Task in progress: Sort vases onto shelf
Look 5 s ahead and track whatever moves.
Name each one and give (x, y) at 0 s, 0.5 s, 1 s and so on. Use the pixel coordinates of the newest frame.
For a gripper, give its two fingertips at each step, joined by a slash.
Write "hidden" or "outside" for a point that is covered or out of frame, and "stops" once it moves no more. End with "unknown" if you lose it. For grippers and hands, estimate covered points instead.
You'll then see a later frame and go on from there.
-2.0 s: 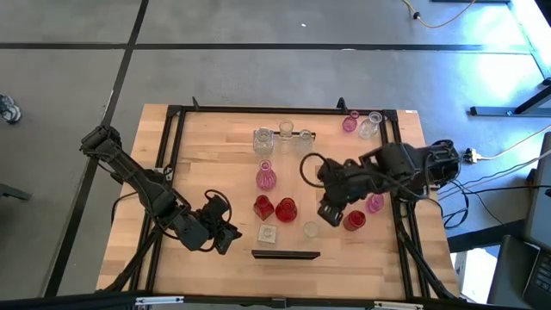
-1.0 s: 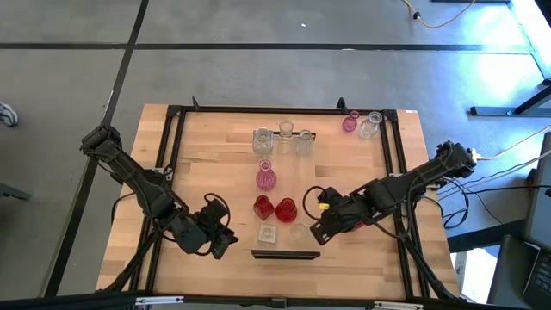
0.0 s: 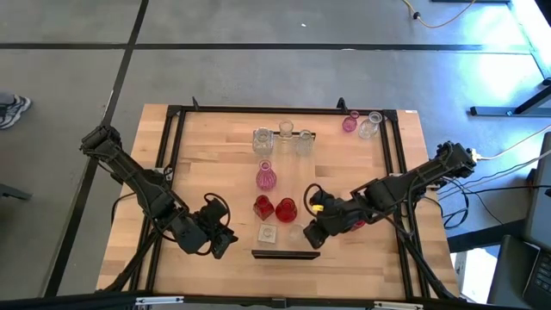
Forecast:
tall clear vase: (370, 126) (370, 126) (370, 126) (370, 126) (370, 126) (370, 126) (370, 126) (370, 128) (372, 133) (375, 138) (374, 137)
robot's left gripper: (234, 234)/(238, 239) (234, 234)/(238, 239) (234, 234)/(238, 240) (237, 232)/(240, 238) (241, 231)/(244, 237) stops
robot's right gripper: (304, 235)/(308, 232) (293, 229)/(296, 226) (321, 199)/(326, 197) (371, 117)/(377, 117) (384, 121)/(395, 124) (378, 115)/(387, 121) (376, 119)/(381, 123) (375, 123)/(376, 123) (373, 130)/(374, 131) stops

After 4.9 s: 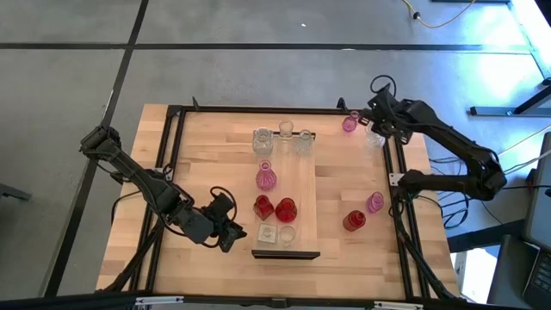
small clear round vase: (288, 235) (288, 235) (288, 235) (288, 235) (288, 235) (282, 237) (282, 237) (282, 237) (282, 237) (278, 238) (276, 238)
tall clear vase: (377, 135) (362, 146) (346, 156) (333, 173) (326, 217) (307, 232) (309, 231) (309, 231) (305, 234) stops
robot's right gripper: (376, 129)/(376, 130) (374, 135)/(374, 135) (354, 151)/(354, 151) (340, 168)/(340, 168) (334, 208)/(334, 208) (314, 224)/(314, 224) (317, 225)/(317, 225) (316, 225)/(316, 225) (312, 231)/(312, 231) (310, 232)/(310, 232) (308, 234)/(311, 232)

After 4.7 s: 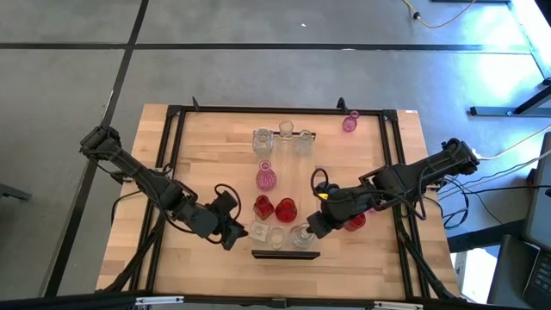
robot's left gripper: (244, 229)/(248, 234) (245, 226)/(248, 231) (245, 228)/(248, 232) (251, 236)/(254, 240) (247, 240)/(251, 244) (240, 240)/(244, 245) stops
robot's right gripper: (309, 233)/(310, 232) (307, 234)/(311, 232) (309, 224)/(312, 221) (318, 211)/(321, 209) (338, 207)/(342, 205) (359, 218)/(365, 215) (363, 219)/(369, 217) (358, 219)/(365, 217) (352, 212)/(358, 210) (352, 209)/(358, 207) (353, 212)/(354, 212)

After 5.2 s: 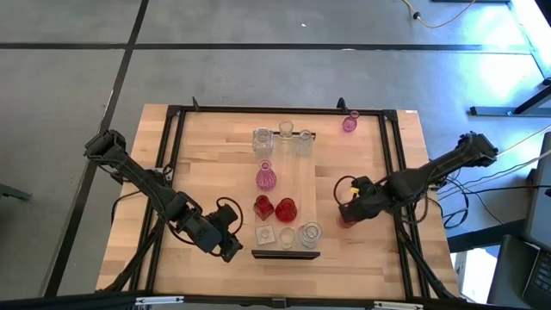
red cylindrical vase: (349, 217) (337, 214) (326, 211) (314, 208) (309, 210) (308, 211) (307, 208) (306, 210) stops
robot's left gripper: (239, 242)/(243, 247) (241, 238)/(245, 243) (241, 238)/(245, 243) (241, 238)/(245, 243) (241, 238)/(245, 243) (235, 222)/(240, 226) (242, 205)/(247, 209) (246, 208)/(251, 212) stops
robot's right gripper: (354, 213)/(354, 213) (354, 199)/(354, 199) (328, 194)/(328, 194) (324, 201)/(324, 201) (318, 206)/(318, 206) (319, 204)/(320, 204) (318, 201)/(318, 200) (317, 204)/(317, 204) (314, 208)/(314, 208) (313, 206)/(313, 206) (311, 205)/(314, 200)

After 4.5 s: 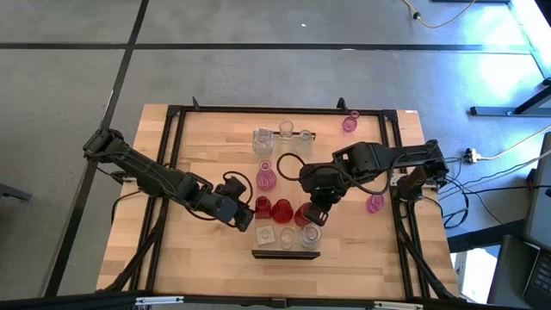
small pink vase: (375, 203) (375, 203) (375, 203) (375, 203) (375, 203) (375, 203) (375, 203) (375, 203) (372, 203) (365, 204) (359, 204)
robot's left gripper: (250, 208)/(254, 212) (250, 208)/(254, 212) (250, 208)/(254, 212) (250, 208)/(255, 212) (251, 206)/(255, 211) (237, 207)/(242, 212) (227, 201)/(232, 205) (226, 199)/(231, 204) (226, 200)/(231, 205) (226, 202)/(231, 207) (225, 205)/(229, 210)
robot's right gripper: (313, 206)/(313, 206) (311, 205)/(314, 200) (309, 205)/(312, 200) (311, 198)/(314, 193) (327, 176)/(331, 172) (356, 182)/(362, 180) (381, 194)/(386, 194) (381, 201)/(387, 201) (378, 199)/(383, 199) (379, 202)/(382, 202) (364, 201)/(364, 201)

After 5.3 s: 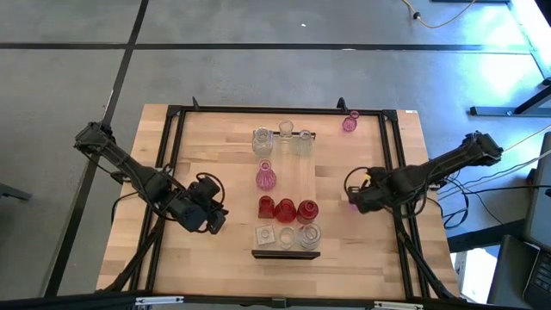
small pink vase: (357, 201) (343, 179) (315, 165) (305, 169) (297, 173) (294, 177) (296, 176) (297, 176) (295, 176) (291, 177) (290, 177)
robot's left gripper: (224, 207)/(229, 212) (227, 202)/(232, 207) (232, 199)/(236, 202) (232, 197)/(237, 200) (232, 196)/(237, 200) (232, 196)/(237, 199) (232, 196)/(237, 199) (233, 194)/(238, 197) (233, 194)/(238, 197) (233, 194)/(238, 197) (233, 176)/(239, 179)
robot's right gripper: (366, 199)/(366, 199) (357, 174)/(357, 174) (325, 158)/(325, 158) (314, 161)/(314, 161) (305, 167)/(306, 166) (299, 171)/(302, 168) (298, 167)/(302, 161) (317, 166)/(320, 164) (310, 174)/(310, 174) (299, 179)/(299, 179) (317, 161)/(317, 161)

